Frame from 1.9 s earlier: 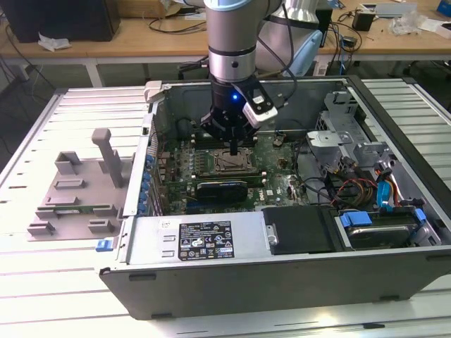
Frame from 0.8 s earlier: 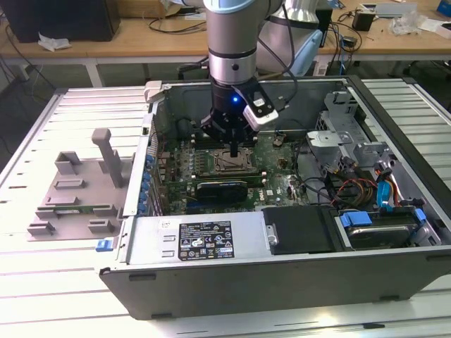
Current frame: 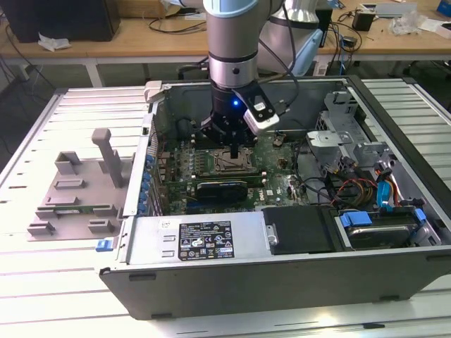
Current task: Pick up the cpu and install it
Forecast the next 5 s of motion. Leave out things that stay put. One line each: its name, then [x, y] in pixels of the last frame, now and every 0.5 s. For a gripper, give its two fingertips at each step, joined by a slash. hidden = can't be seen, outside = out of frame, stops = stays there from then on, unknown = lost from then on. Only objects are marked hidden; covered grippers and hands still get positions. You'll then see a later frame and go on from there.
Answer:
gripper: [234, 157]/[234, 157] [234, 158]/[234, 158] [235, 162]/[234, 162] [234, 163]/[234, 163] [230, 165]/[229, 165] [226, 167]/[225, 167] [221, 167]/[221, 167] [217, 167]/[217, 167] stops

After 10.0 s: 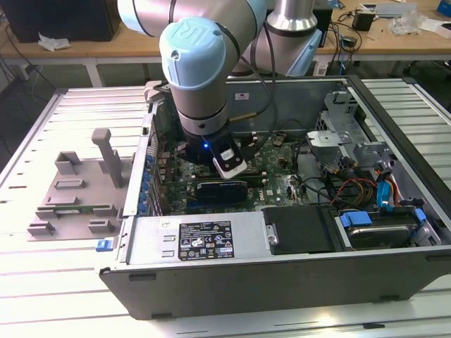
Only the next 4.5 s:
gripper: [213, 169]/[213, 169] [213, 167]/[213, 167] [213, 161]/[213, 161] [213, 164]/[213, 164] [220, 164]/[220, 164] [232, 163]/[231, 163] [233, 161]/[233, 161] [233, 155]/[233, 155] stops

